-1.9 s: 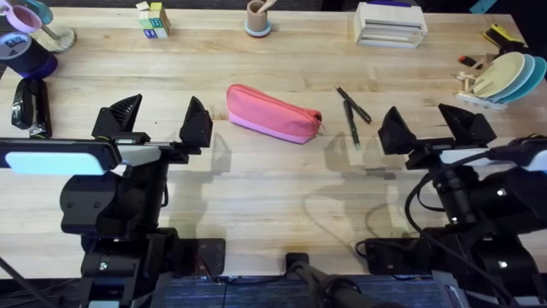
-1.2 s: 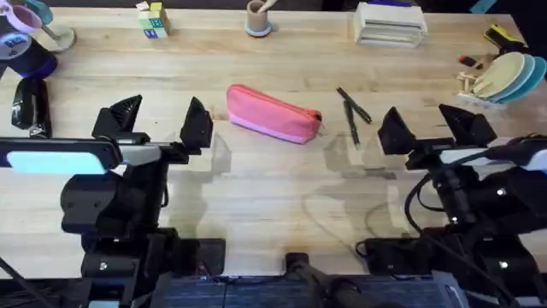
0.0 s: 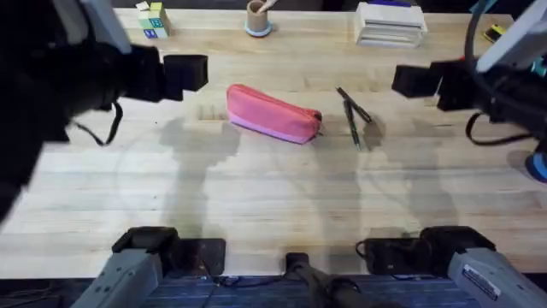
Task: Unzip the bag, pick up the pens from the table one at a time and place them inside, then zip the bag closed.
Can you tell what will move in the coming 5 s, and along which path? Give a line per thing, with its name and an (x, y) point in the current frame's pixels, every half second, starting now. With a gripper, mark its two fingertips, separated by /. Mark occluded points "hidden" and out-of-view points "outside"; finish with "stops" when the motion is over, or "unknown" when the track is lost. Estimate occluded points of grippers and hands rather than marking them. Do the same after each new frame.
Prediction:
robot's left gripper: (137, 53)/(192, 61) (153, 49)/(202, 66) (158, 42)/(200, 77) (202, 47)/(210, 93) (214, 57)/(218, 99) (230, 62)/(232, 99) (234, 63)/(236, 99) (238, 81)/(239, 101) (240, 92)/(240, 92) stops
robot's right gripper: (402, 70)/(452, 67) (402, 62)/(452, 59) (402, 63)/(451, 60) (402, 63)/(451, 60) (402, 63)/(451, 60) (402, 63)/(451, 60) (402, 63)/(451, 60) (401, 63)/(450, 60) (400, 63)/(449, 60) (385, 74)/(427, 74) (367, 80)/(395, 98)

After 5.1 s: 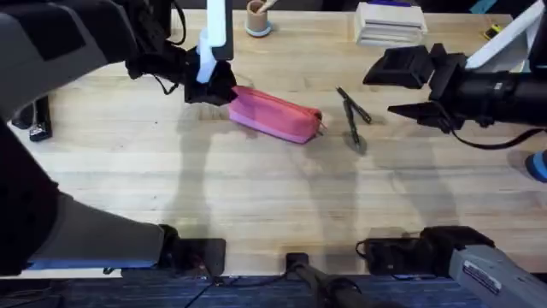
robot's right gripper: (368, 77)/(392, 103) (365, 88)/(387, 119) (340, 100)/(365, 128) (322, 95)/(347, 123) (303, 101)/(329, 125) (300, 106)/(318, 121) (307, 106)/(316, 113) (313, 103)/(313, 103) (315, 86)/(315, 86) (304, 81)/(314, 84) (292, 81)/(326, 85)

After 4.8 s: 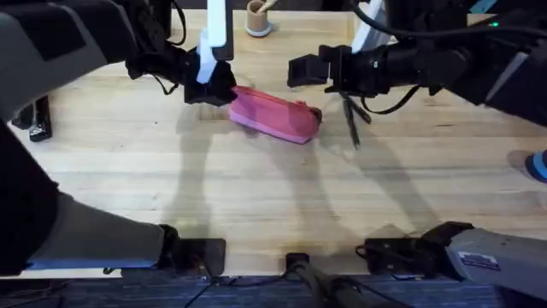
pink zippered pencil bag: (274, 115) (274, 115) (274, 115) (274, 115) (274, 115) (274, 115) (273, 113) (269, 112) (265, 109) (253, 110) (250, 110)
robot's left gripper: (239, 92)/(239, 93) (239, 92)/(239, 93) (239, 92)/(239, 93) (239, 92)/(239, 92) (239, 92)/(239, 93) (239, 92)/(239, 93) (239, 92)/(239, 92) (236, 92)/(236, 92) (233, 90)/(233, 91) (228, 89)/(228, 89) (227, 89)/(227, 89)
robot's right gripper: (291, 80)/(325, 86) (292, 82)/(326, 85) (292, 85)/(326, 88) (289, 91)/(322, 94) (289, 100)/(319, 103) (302, 102)/(307, 102) (303, 96)/(303, 96) (294, 95)/(294, 95) (283, 91)/(283, 91) (264, 97)/(264, 97) (249, 91)/(250, 91)

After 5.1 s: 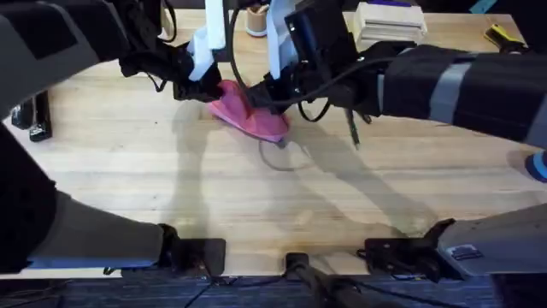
pink zippered pencil bag: (250, 110) (251, 111) (250, 109) (249, 100) (247, 95) (244, 102) (249, 105) (261, 107) (265, 107) (271, 109) (277, 118)
robot's left gripper: (227, 89)/(227, 89) (229, 86)/(229, 86) (229, 84)/(229, 84) (225, 84)/(225, 84) (225, 84)/(225, 85) (224, 85)/(224, 85) (224, 83)/(224, 83) (239, 86)/(239, 86) (239, 86)/(239, 86) (244, 86)/(244, 86) (246, 105)/(246, 105)
robot's right gripper: (249, 91)/(249, 91) (247, 96)/(247, 95) (244, 93)/(244, 93) (239, 74)/(239, 74) (242, 67)/(242, 67) (234, 74)/(234, 74) (231, 80)/(233, 79) (261, 53)/(296, 40) (279, 66)/(314, 53) (283, 68)/(319, 55) (286, 76)/(322, 63)

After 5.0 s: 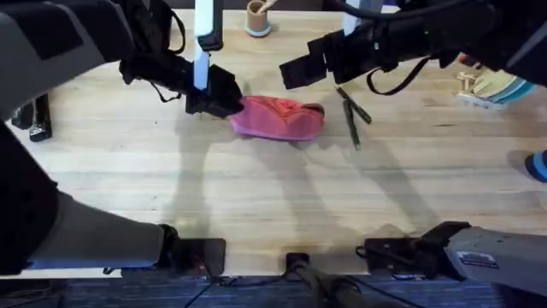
robot's right gripper: (286, 76)/(322, 63) (275, 103)/(308, 83) (276, 106)/(302, 85) (277, 112)/(297, 96) (288, 109)/(291, 107) (288, 104)/(288, 104) (286, 81)/(286, 81) (290, 75)/(290, 75) (265, 85)/(265, 85) (245, 91)/(245, 90) (239, 94)/(243, 90)

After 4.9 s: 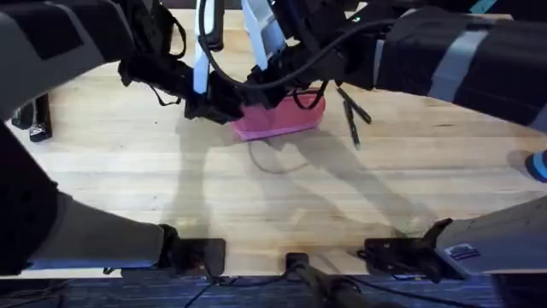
robot's left gripper: (246, 112)/(246, 112) (246, 111)/(246, 112) (248, 93)/(249, 129) (246, 84)/(247, 123) (230, 76)/(234, 123) (226, 69)/(232, 124) (219, 61)/(238, 103) (217, 63)/(240, 101) stops
robot's right gripper: (241, 91)/(241, 91) (255, 95)/(285, 73) (280, 95)/(312, 78) (281, 95)/(311, 74) (281, 82)/(308, 53) (295, 67)/(295, 66) (291, 80)/(291, 80) (286, 85)/(286, 85) (282, 96)/(282, 96) (281, 109)/(281, 106) (285, 127)/(280, 93)

